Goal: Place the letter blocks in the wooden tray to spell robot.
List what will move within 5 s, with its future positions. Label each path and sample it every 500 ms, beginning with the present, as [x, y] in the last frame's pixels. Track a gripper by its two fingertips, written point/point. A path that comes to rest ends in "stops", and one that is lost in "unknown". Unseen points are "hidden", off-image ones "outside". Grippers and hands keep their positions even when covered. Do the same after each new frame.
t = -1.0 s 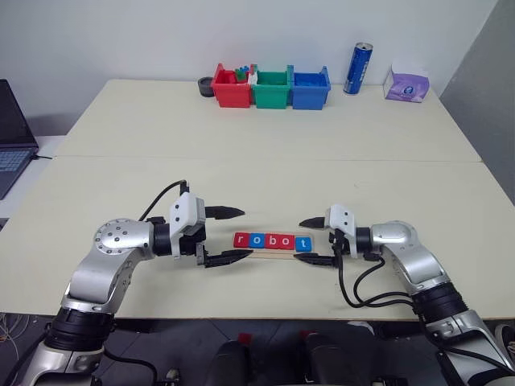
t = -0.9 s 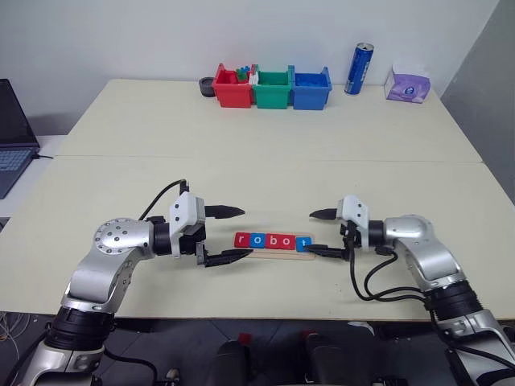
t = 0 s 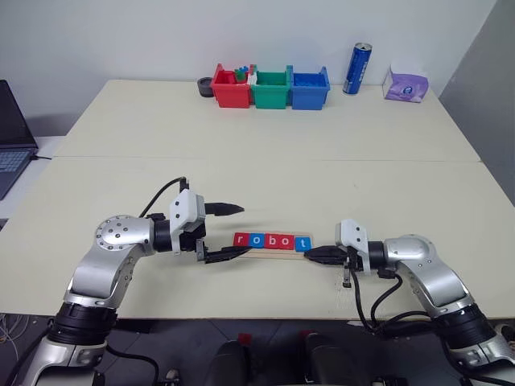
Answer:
red letter r block: [241, 240] [241, 240] [241, 240] [241, 240] [241, 240] [242, 254] [242, 254] [240, 253] [240, 253] [240, 253] [238, 249]
right gripper: [304, 253]/[304, 256] [301, 248]/[301, 250] [304, 244]/[304, 246] [311, 236]/[311, 239] [311, 227]/[307, 250] [314, 238]/[314, 241] [308, 233]/[308, 235] [304, 232]/[304, 235] [299, 220]/[299, 222] [298, 220]/[298, 222] [300, 227]/[300, 229]

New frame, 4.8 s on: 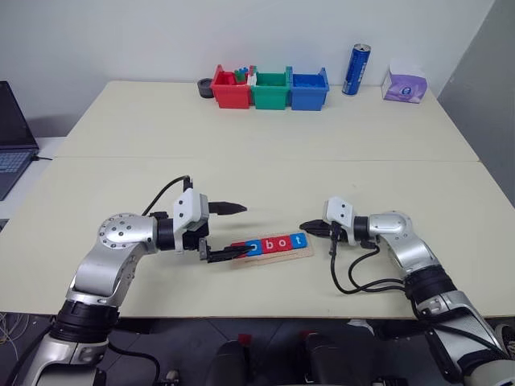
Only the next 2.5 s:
left gripper: [248, 208]/[255, 247] [249, 208]/[257, 246] [251, 210]/[258, 248] [236, 218]/[245, 255] [221, 225]/[232, 262] [209, 232]/[221, 268]
right gripper: [299, 225]/[299, 228] [301, 229]/[301, 232] [303, 230]/[303, 232] [309, 229]/[308, 242] [315, 228]/[313, 253] [320, 228]/[317, 261]

